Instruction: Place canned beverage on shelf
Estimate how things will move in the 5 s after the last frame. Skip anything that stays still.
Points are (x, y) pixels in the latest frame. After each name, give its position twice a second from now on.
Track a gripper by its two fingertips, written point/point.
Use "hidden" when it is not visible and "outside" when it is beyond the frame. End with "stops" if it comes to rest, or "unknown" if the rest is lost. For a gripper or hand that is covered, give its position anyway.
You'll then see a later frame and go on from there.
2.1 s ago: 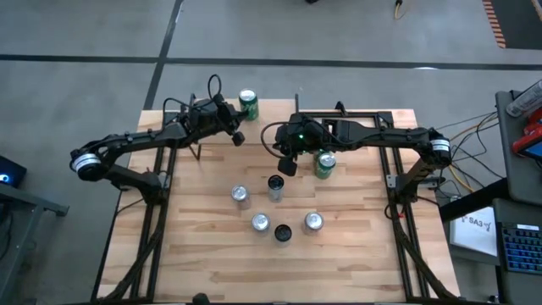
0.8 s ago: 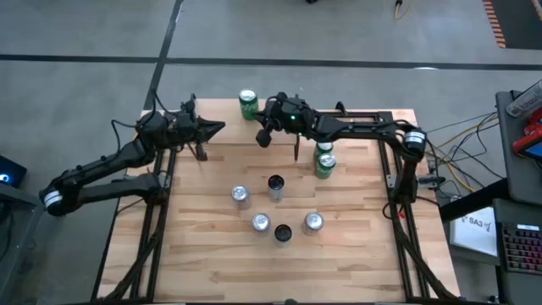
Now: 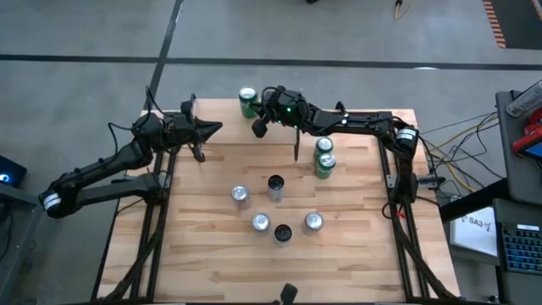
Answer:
robot's left gripper: (222, 124)/(222, 124) (229, 128)/(229, 128) (247, 124)/(247, 124) (250, 112)/(250, 112) (251, 114)/(251, 114) (247, 130)/(247, 130) (242, 157)/(242, 157) (238, 164)/(238, 164) stops
robot's right gripper: (250, 105)/(250, 105) (252, 109)/(252, 109) (258, 118)/(258, 118) (258, 119)/(258, 119) (258, 120)/(259, 120) (257, 136)/(257, 136) (261, 156)/(261, 156) (276, 181)/(276, 181) (280, 185)/(280, 184) (279, 192)/(279, 177) (275, 195)/(277, 174)

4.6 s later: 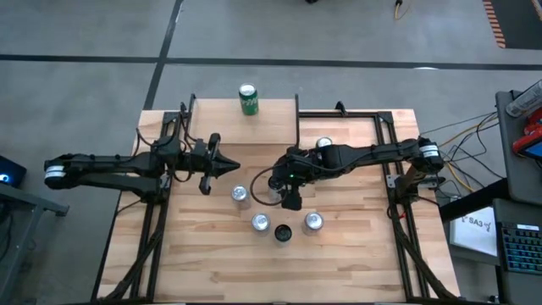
silver can with black top: (275, 189) (275, 189) hidden hidden hidden (273, 180) (269, 178) (267, 178) (267, 178) (264, 168) (253, 157)
robot's left gripper: (240, 165)/(240, 165) (240, 165)/(240, 165) (240, 165)/(240, 165) (241, 165)/(241, 165) (242, 165)/(242, 165) (246, 167)/(245, 172) (256, 165)/(253, 183) (266, 170)/(263, 188) (274, 176)/(270, 191) (272, 163)/(272, 178) (251, 149)/(253, 164)
robot's right gripper: (277, 193)/(279, 176) (275, 196)/(277, 175) (272, 193)/(275, 173) (271, 196)/(272, 178) (272, 191)/(273, 178) (272, 186)/(272, 171) (268, 184)/(267, 169) (265, 183)/(263, 168) (266, 184)/(264, 169) (264, 177)/(264, 152) (264, 164)/(270, 140)

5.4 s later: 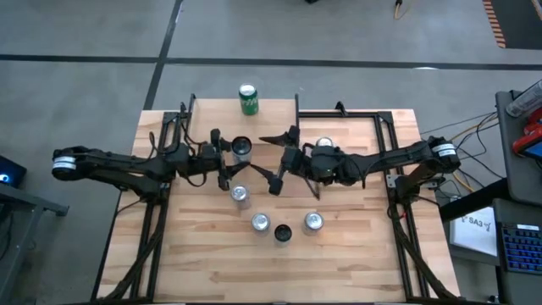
silver can with black top: (241, 152) (243, 147) (245, 147) (249, 145) (252, 142) (259, 130) (265, 121) (270, 119) stops
robot's left gripper: (247, 145)/(250, 160) (247, 142)/(251, 157) (249, 142)/(252, 157) (248, 140)/(253, 159) (243, 140)/(248, 161) (225, 135)/(231, 155) (212, 132)/(218, 152) (208, 130)/(214, 151) (203, 132)/(209, 152) (199, 130)/(205, 151) (199, 130)/(205, 151)
robot's right gripper: (250, 163)/(259, 139) (243, 156)/(253, 134) (234, 153)/(243, 133) (235, 152)/(241, 137) (244, 143)/(250, 128) (251, 119)/(258, 107) (256, 116)/(262, 105) (263, 114)/(270, 104) stops

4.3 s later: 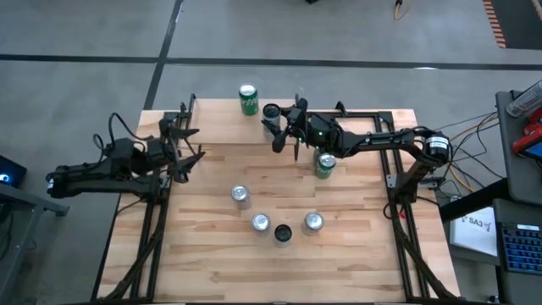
robot's right gripper: (262, 120)/(269, 109) (264, 117)/(272, 107) (265, 116)/(274, 106) (265, 118)/(274, 108) (265, 119)/(275, 107) (264, 115)/(275, 104) (261, 107)/(272, 94) (254, 128)/(262, 113) (265, 125)/(266, 123) (259, 127)/(259, 127) (265, 122)/(265, 122)

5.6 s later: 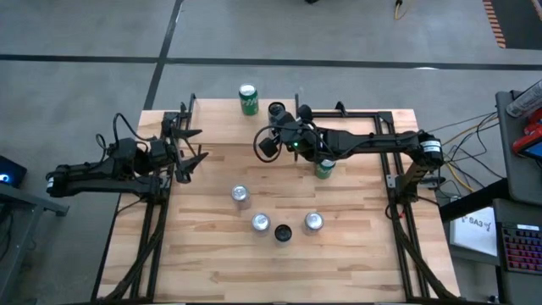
robot's left gripper: (202, 131)/(208, 151) (202, 131)/(208, 151) (202, 131)/(208, 151) (202, 131)/(208, 151) (202, 131)/(208, 151) (202, 131)/(208, 152) (202, 131)/(209, 152) (225, 140)/(229, 160) (252, 124)/(261, 142) (264, 109)/(267, 114) (269, 111)/(269, 111)
robot's right gripper: (271, 118)/(271, 118) (266, 123)/(267, 123) (271, 116)/(271, 116) (272, 127)/(272, 127) (281, 118)/(281, 118) (281, 118)/(281, 118) (279, 120)/(280, 120) (283, 129)/(283, 129) (290, 137)/(290, 136) (297, 139)/(297, 139) (299, 142)/(299, 142)

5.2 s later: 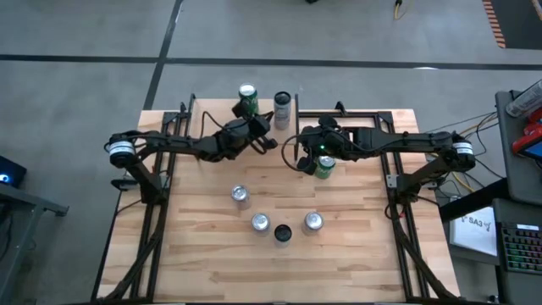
robot's left gripper: (273, 112)/(273, 112) (270, 113)/(270, 113) (252, 135)/(252, 135) (231, 142)/(231, 142) (223, 143)/(223, 143) stops
robot's right gripper: (299, 142)/(299, 142) (299, 142)/(299, 142) (282, 141)/(283, 141) (265, 129)/(266, 129) (266, 119)/(266, 119) (267, 113)/(267, 113) (270, 110)/(271, 110) (272, 108)/(272, 108) (270, 110)/(270, 110) (263, 112)/(263, 112) (273, 107)/(273, 107)

